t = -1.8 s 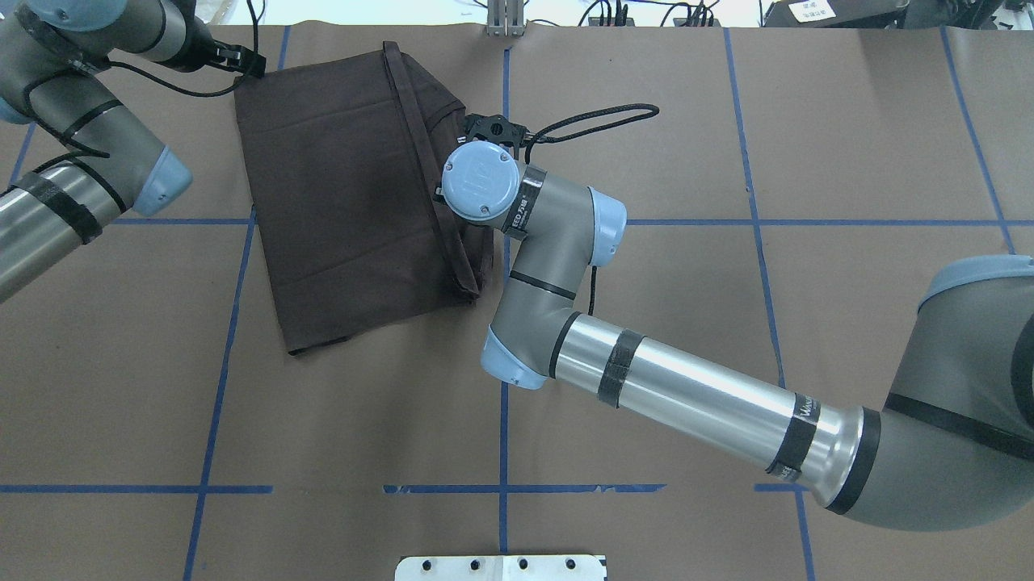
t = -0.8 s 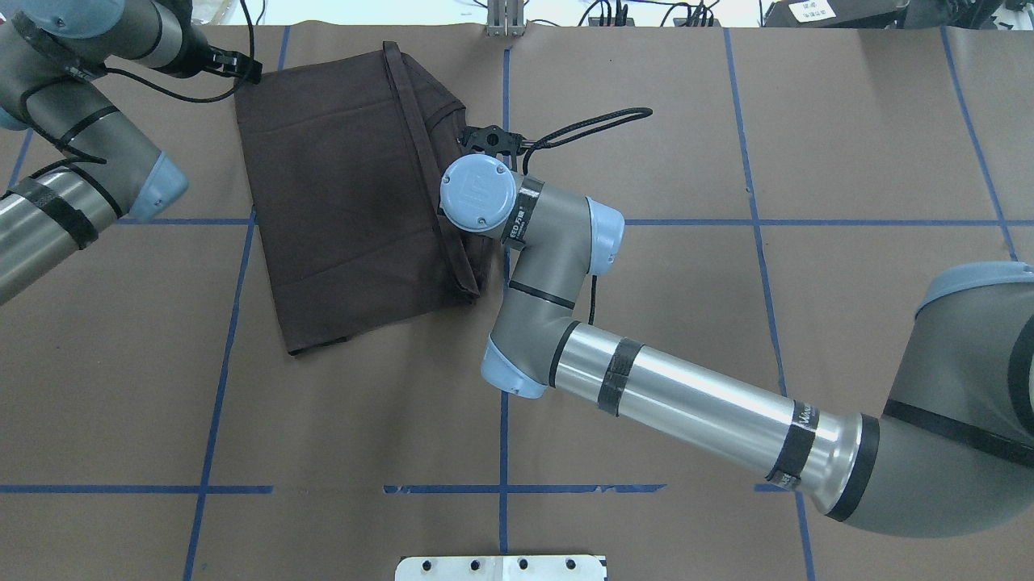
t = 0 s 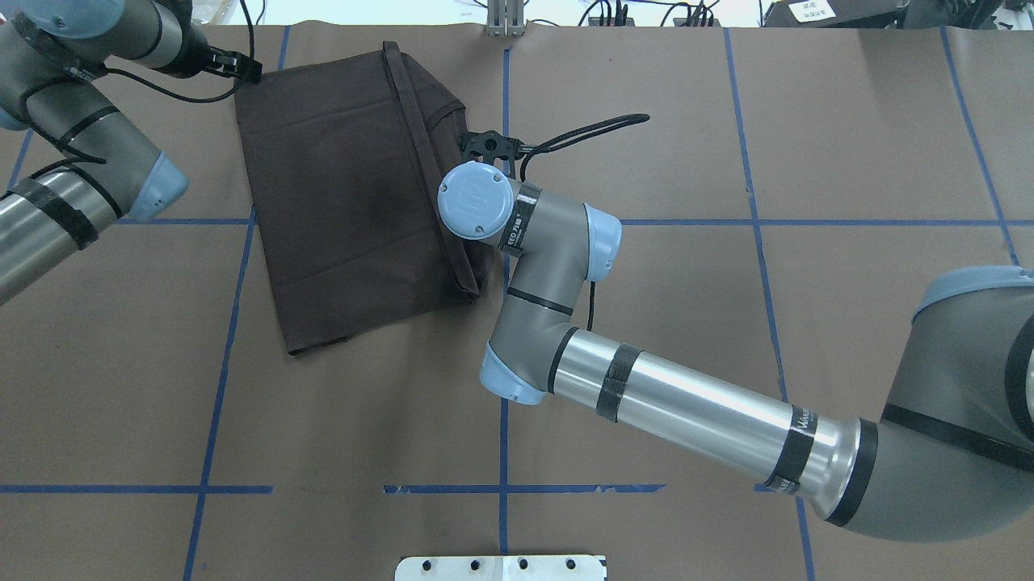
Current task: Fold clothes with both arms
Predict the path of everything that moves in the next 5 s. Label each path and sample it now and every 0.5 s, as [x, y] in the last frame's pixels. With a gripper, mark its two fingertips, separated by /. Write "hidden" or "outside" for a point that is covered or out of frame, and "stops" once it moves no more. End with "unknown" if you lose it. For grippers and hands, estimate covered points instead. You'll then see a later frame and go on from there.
dark brown T-shirt: [362, 200] [365, 202] [427, 249] [488, 297] [512, 321] stops
robot's left gripper: [201, 65]/[257, 78] [206, 67]/[261, 80] [211, 70]/[266, 82] [219, 69]/[273, 81] [224, 70]/[278, 83] [226, 72]/[280, 85] [228, 75]/[282, 87] [229, 77]/[283, 90] stops
robot's right gripper: [487, 220]/[489, 220] [492, 219]/[493, 219] [543, 282]/[544, 282] [611, 375]/[613, 375] [630, 395]/[632, 395] [598, 398]/[635, 396] [551, 436]/[616, 427] [571, 468]/[611, 460] [578, 475]/[605, 469] [592, 466]/[593, 466] [620, 464]/[621, 464]

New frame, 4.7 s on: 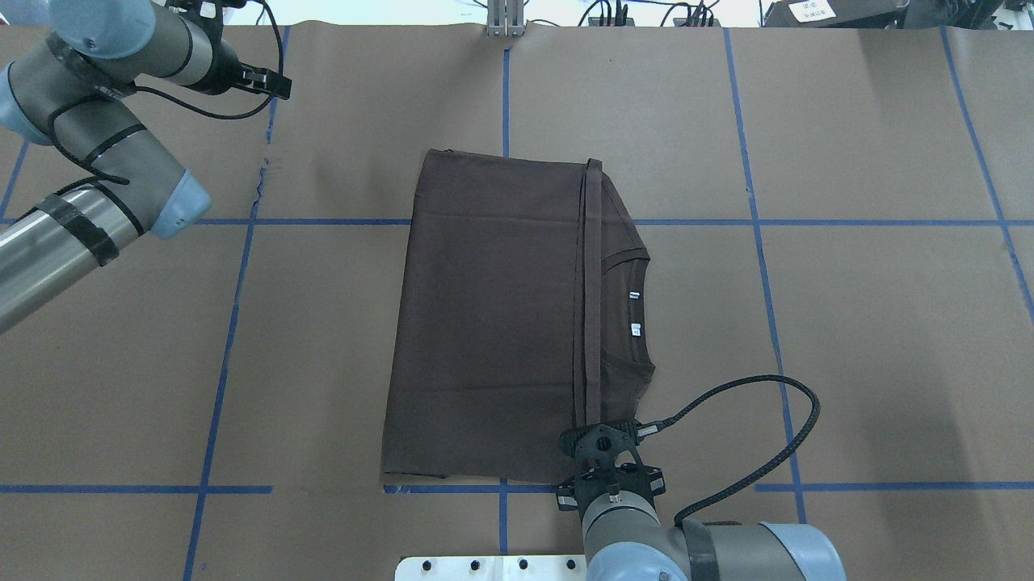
robot's left gripper: [233, 81]/[286, 93] [235, 82]/[289, 95] [245, 88]/[299, 100] [307, 163]/[359, 166] [359, 319]/[409, 307] [397, 415]/[421, 403] [396, 437]/[420, 426] [398, 467]/[424, 456] [400, 488]/[426, 477] [412, 485]/[418, 482] [417, 484]/[417, 483]
robot's right gripper: [602, 464]/[603, 464] [630, 470]/[631, 470] [601, 459]/[644, 457] [579, 436]/[642, 439] [583, 399]/[642, 416] [588, 385]/[647, 404] stops

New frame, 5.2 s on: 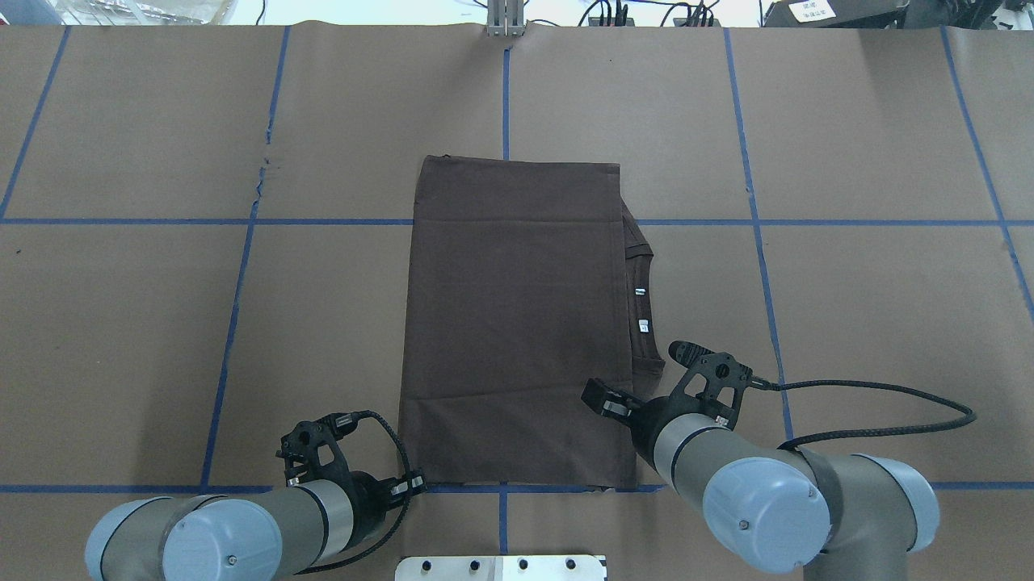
dark brown T-shirt: [523, 323] [523, 323] [523, 323] [523, 323] [523, 323] [523, 323] [522, 324] [520, 329] [499, 381] [496, 374] [496, 348]
robot's left gripper: [418, 484]/[419, 483] [421, 484]/[422, 484] [421, 485]/[422, 485] [421, 484]/[421, 484] [421, 484]/[421, 484] [422, 484]/[422, 484] [423, 484]/[423, 484] [416, 483]/[417, 483] [360, 518]/[360, 518] [371, 443]/[372, 443] [379, 339]/[380, 338]
robot's right gripper: [596, 385]/[652, 407] [599, 395]/[649, 417] [601, 412]/[651, 433] [599, 420]/[647, 439] [599, 422]/[631, 436] [601, 423]/[623, 434] [611, 427]/[613, 428] [607, 422]/[610, 424] [627, 451]/[630, 453] [608, 407]/[611, 409] [582, 310]/[585, 312]

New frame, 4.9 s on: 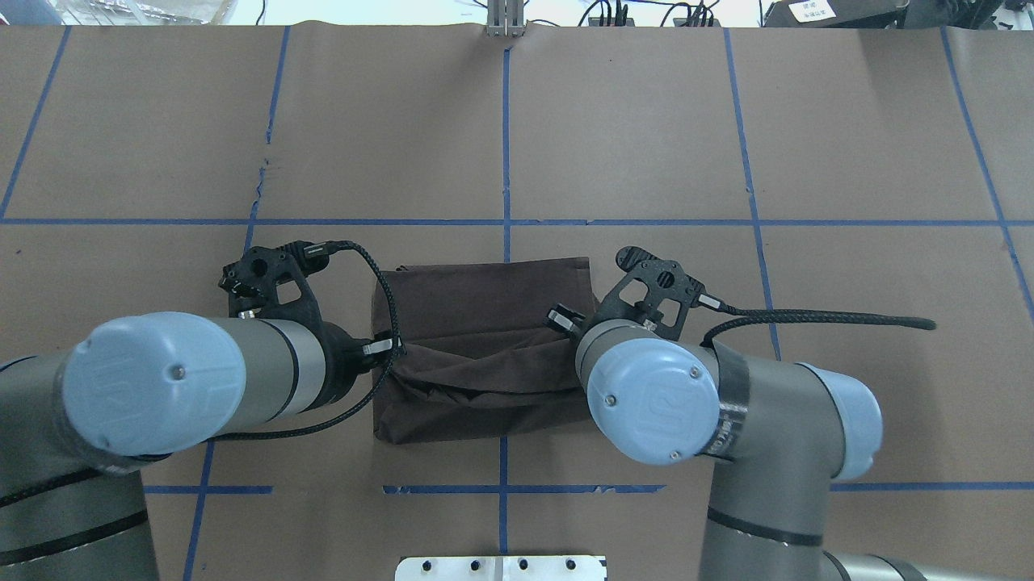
dark brown T-shirt: [496, 350] [497, 342] [498, 337] [498, 334] [498, 331] stops
robot's left gripper: [378, 356]/[379, 356] [381, 288]/[382, 287] [385, 266]/[386, 266] [373, 261]/[395, 259] [341, 250]/[401, 248] [340, 250]/[400, 248] [339, 250]/[400, 248] [340, 250]/[400, 248] [340, 250]/[401, 248] [345, 255]/[405, 252] [364, 259]/[401, 252]
robot's right gripper: [589, 329]/[592, 331] [575, 280]/[577, 282] [578, 279]/[580, 280] [559, 269]/[579, 277] [506, 264]/[563, 281] [494, 304]/[554, 310] [511, 312]/[570, 306] [542, 267]/[599, 258] [587, 201]/[643, 192] [588, 174]/[647, 172] [594, 163]/[654, 163]

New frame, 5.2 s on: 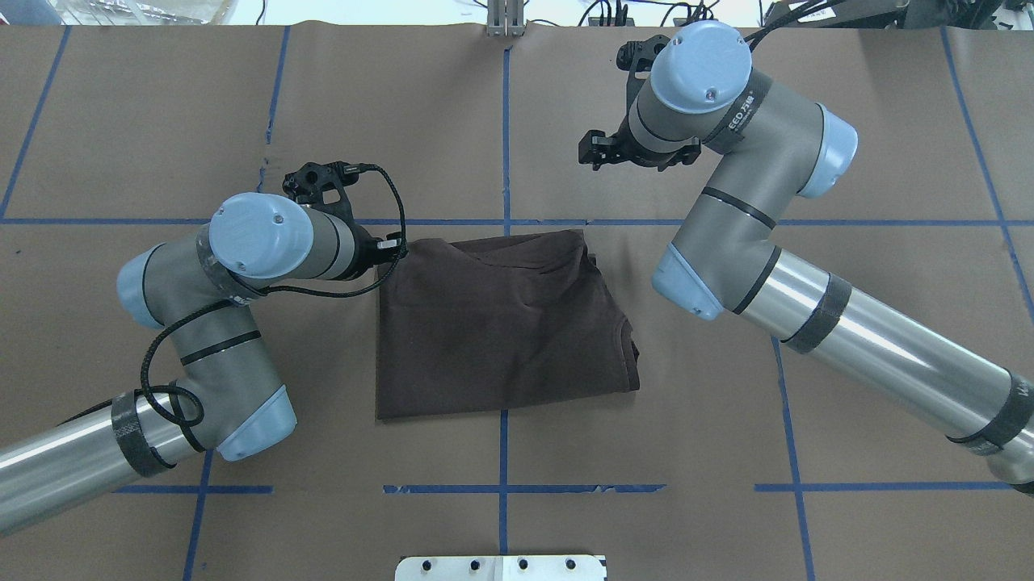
dark brown T-shirt: [499, 326] [499, 326] [498, 325] [492, 321] [481, 313] stops
robot's left gripper: [372, 260]/[396, 254] [376, 261]/[393, 257] [383, 259]/[384, 259] [374, 253]/[375, 253] [366, 243]/[368, 242] [332, 217]/[372, 215] [320, 212]/[377, 209] [321, 212]/[378, 209] [322, 211]/[379, 209] [324, 210]/[381, 208] [296, 208]/[355, 211]
robot's right gripper: [597, 164]/[656, 164] [601, 166]/[660, 166] [604, 167]/[663, 168] [605, 168]/[664, 168] [604, 167]/[663, 168] [578, 184]/[637, 184] [540, 240]/[597, 233] [543, 260]/[598, 247] [585, 230]/[638, 214] [647, 190]/[702, 171] [763, 153]/[823, 134]

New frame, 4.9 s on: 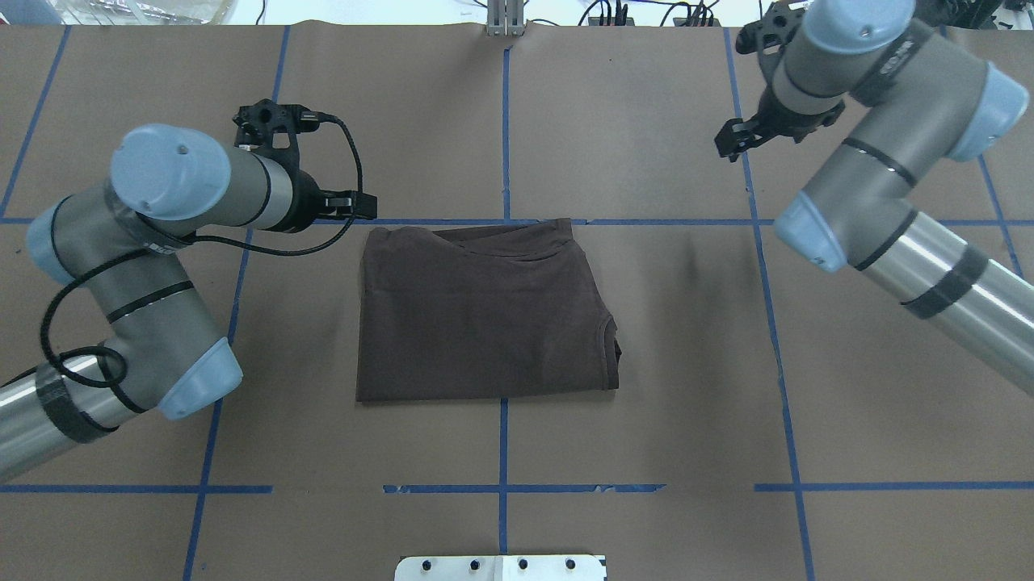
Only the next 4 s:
robot's left gripper: [312, 210]/[370, 211] [167, 176]/[229, 195] outside outside outside outside outside stops
robot's right gripper: [728, 157]/[787, 139] [910, 153]/[972, 129] outside outside outside stops

